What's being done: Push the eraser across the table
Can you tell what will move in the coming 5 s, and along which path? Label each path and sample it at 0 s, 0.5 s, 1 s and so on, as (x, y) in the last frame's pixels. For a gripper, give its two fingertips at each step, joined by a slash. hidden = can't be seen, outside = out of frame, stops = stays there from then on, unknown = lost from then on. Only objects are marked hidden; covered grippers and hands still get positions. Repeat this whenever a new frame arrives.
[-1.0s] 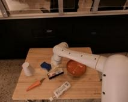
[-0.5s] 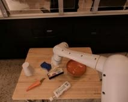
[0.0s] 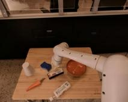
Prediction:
black and white eraser: (55, 74) (55, 74) (55, 73) (55, 72) (55, 71) (55, 71) (55, 70) (55, 69) stops
blue sponge: (46, 66) (46, 66) (46, 65) (46, 65) (46, 64) (46, 64) (46, 63) stops
robot's right gripper: (53, 71)/(52, 70) (54, 74)/(53, 73) (56, 79)/(55, 78) (56, 82)/(56, 81) (54, 80)/(53, 79) (52, 79)/(52, 78) (51, 77)/(50, 76) (50, 75)/(49, 74) (51, 73)/(50, 72) (51, 74)/(50, 73) (52, 75)/(51, 74)

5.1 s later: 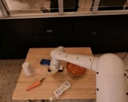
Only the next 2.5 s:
black and white eraser: (55, 69) (55, 69) (56, 68) (59, 65) (62, 62) (65, 58)
blue sponge: (46, 62) (46, 62) (46, 61) (47, 60) stops
robot's right gripper: (52, 75)/(51, 74) (52, 76)/(51, 75) (52, 74)/(51, 73) (54, 70)/(54, 69) (59, 65)/(58, 64) (62, 61)/(62, 60)

